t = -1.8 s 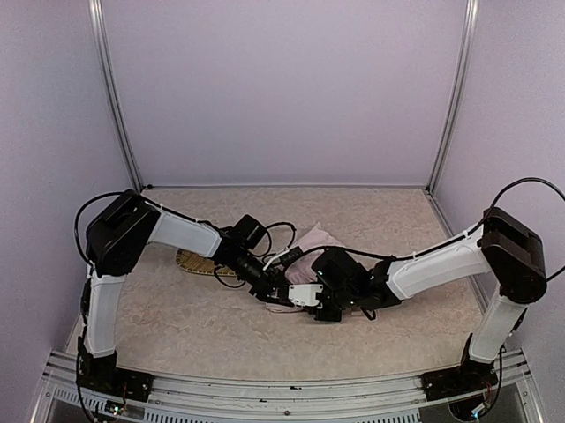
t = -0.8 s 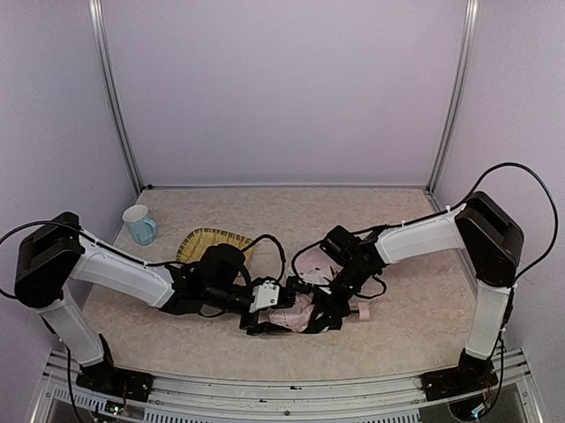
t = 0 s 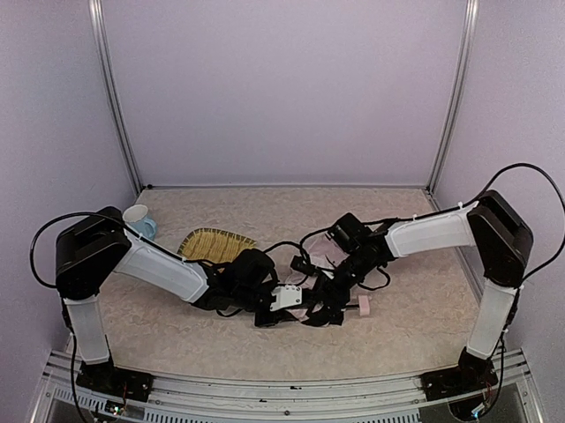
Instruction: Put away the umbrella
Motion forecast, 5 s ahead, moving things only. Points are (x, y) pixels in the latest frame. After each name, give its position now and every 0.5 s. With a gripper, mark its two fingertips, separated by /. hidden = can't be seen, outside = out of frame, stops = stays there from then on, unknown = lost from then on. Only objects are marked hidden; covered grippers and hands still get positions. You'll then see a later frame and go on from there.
pink folding umbrella: (320, 286) (322, 284) (322, 283) (321, 282) (324, 281) (327, 282) (328, 283) (321, 286) (318, 296) (317, 306) (318, 308)
robot's left gripper: (296, 307)/(296, 319) (300, 304)/(300, 316) (300, 304)/(301, 316) (292, 302)/(293, 313) (300, 304)/(300, 313) (302, 305)/(302, 313) (302, 309)/(302, 316) (286, 304)/(285, 324) (273, 286)/(273, 315) (294, 295)/(292, 325) (301, 309)/(299, 321)
robot's right gripper: (308, 313)/(312, 297) (356, 261)/(377, 253) (397, 291)/(406, 289) (335, 295)/(342, 293) (332, 274)/(343, 258) (318, 325)/(317, 291) (320, 314)/(317, 289) (312, 310)/(311, 297) (311, 318)/(311, 308) (306, 326)/(305, 319) (309, 325)/(310, 309)

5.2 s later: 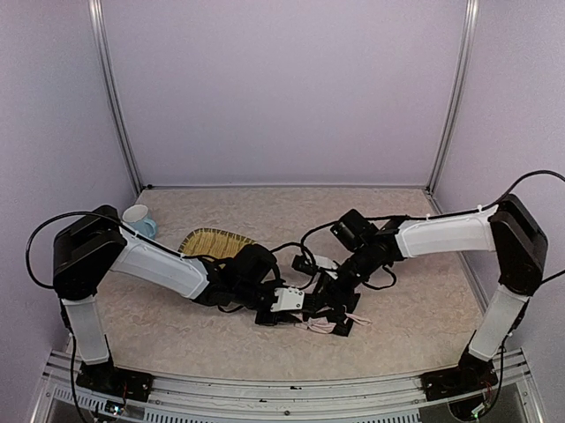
pink folding umbrella: (320, 307) (322, 304) (321, 306) (314, 297) (319, 293) (322, 293) (320, 299) (319, 297) (319, 288) (318, 268) (314, 242)
robot's left gripper: (301, 308)/(299, 321) (301, 309)/(299, 321) (301, 311)/(299, 323) (300, 303)/(299, 316) (305, 296)/(305, 305) (305, 302)/(304, 309) (303, 310)/(302, 315) (301, 310)/(300, 315) (272, 280)/(279, 308) (245, 214)/(257, 241) (286, 258)/(287, 279)
robot's right gripper: (312, 314)/(315, 295) (356, 294)/(371, 287) (327, 302)/(327, 302) (302, 284)/(303, 284) (310, 264)/(319, 263) (330, 271)/(342, 243) (323, 326)/(321, 288) (320, 314)/(320, 301) (315, 306)/(315, 298) (327, 270)/(328, 262) (327, 205)/(330, 197)

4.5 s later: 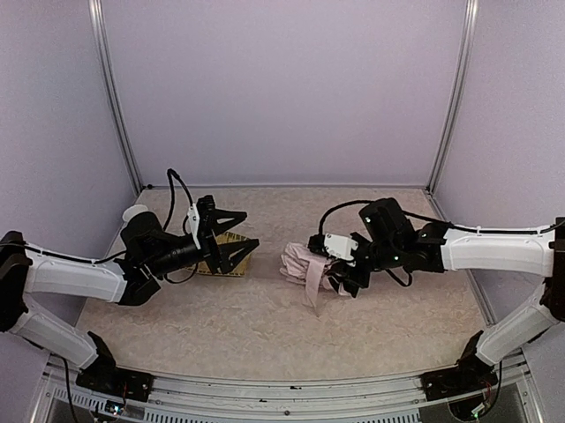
pink folding umbrella: (318, 269) (314, 243) (311, 217) (312, 209) (322, 220) (321, 245) (309, 287) (302, 308) (299, 317) stops
robot's left gripper: (245, 214)/(257, 241) (286, 258)/(287, 279) (306, 240)/(311, 271) (316, 264)/(316, 265) (291, 260)/(291, 261) (305, 239)/(305, 240) (304, 274)/(304, 274) (294, 265)/(295, 277) (246, 213)/(259, 235) (282, 304)/(279, 340) (293, 304)/(291, 326)
robot's right gripper: (327, 270)/(328, 262) (327, 205)/(330, 197) (324, 200)/(326, 191) (326, 198)/(328, 189) (340, 204)/(342, 196) (331, 246)/(331, 236) (315, 321)/(314, 313) (303, 330)/(302, 322) (302, 329)/(301, 323) (303, 326)/(302, 322) (306, 324)/(304, 318)

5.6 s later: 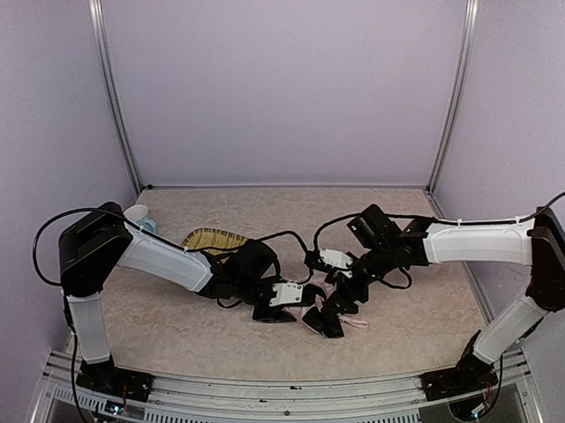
pink folding umbrella: (315, 308) (321, 308) (321, 305) (319, 301) (313, 297) (307, 299) (309, 305) (313, 308) stops
robot's left gripper: (295, 303)/(293, 321) (297, 305)/(295, 321) (297, 307)/(295, 321) (297, 308)/(295, 321) (292, 304)/(289, 319) (261, 276)/(264, 302) (288, 292)/(286, 321) (295, 307)/(293, 315) stops
robot's right gripper: (323, 310)/(327, 281) (321, 335)/(319, 290) (320, 332)/(315, 297) (324, 320)/(320, 292) (321, 306)/(320, 295) (319, 313)/(319, 303) (316, 329)/(316, 323) (317, 319)/(320, 308) (330, 288)/(339, 256) (321, 321)/(329, 284) (322, 329)/(326, 294)

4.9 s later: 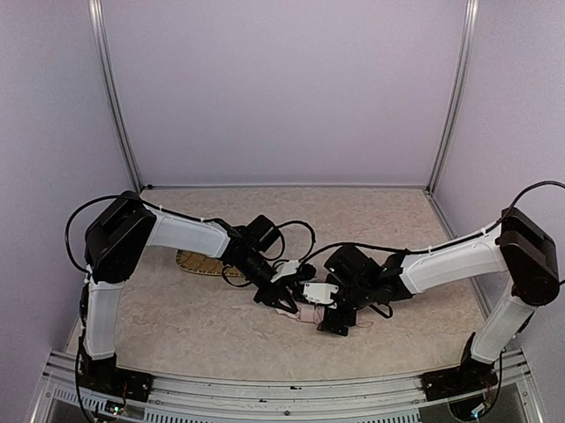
pink folding umbrella: (316, 306) (313, 305) (310, 303) (306, 299) (313, 270) (308, 218) (304, 212) (307, 207) (321, 205) (313, 231) (300, 286)
robot's left gripper: (297, 306)/(295, 312) (294, 306)/(291, 312) (292, 307)/(290, 312) (284, 292)/(280, 315) (233, 197)/(251, 226) (281, 260)/(283, 283) (298, 231)/(304, 259) (306, 253)/(306, 254) (299, 244)/(299, 245) (313, 225)/(313, 226) (304, 257)/(303, 258)
robot's right gripper: (320, 329)/(324, 294) (322, 326)/(323, 306) (313, 324)/(316, 304) (313, 317)/(315, 303) (325, 284)/(328, 269) (320, 233)/(325, 217) (315, 225)/(319, 208) (319, 223)/(323, 207) (339, 216)/(343, 200) (333, 255)/(331, 237) (315, 313)/(313, 298)

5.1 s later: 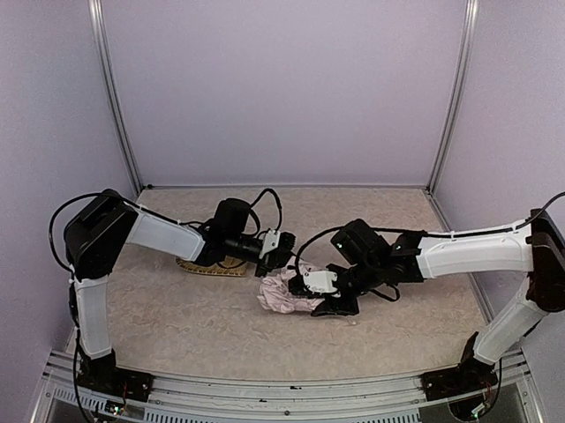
pink folding umbrella: (299, 292) (294, 302) (295, 307) (296, 311) (302, 312) (309, 312) (315, 311) (315, 309) (312, 307) stops
robot's left gripper: (302, 260)/(301, 261) (295, 272)/(295, 272) (281, 223)/(288, 241) (261, 218)/(269, 242) (279, 298)/(277, 331) (290, 304)/(288, 323) (302, 311)/(302, 315) (303, 310)/(302, 314) (297, 307)/(296, 311) (296, 307)/(295, 310) (294, 306)/(293, 314)
robot's right gripper: (314, 316)/(312, 301) (308, 328)/(307, 314) (312, 336)/(311, 323) (312, 336)/(311, 325) (309, 339)/(308, 331) (316, 332)/(316, 322) (333, 298)/(338, 279) (329, 325)/(332, 288) (310, 315)/(316, 281) (325, 318)/(331, 277) (320, 323)/(322, 303)

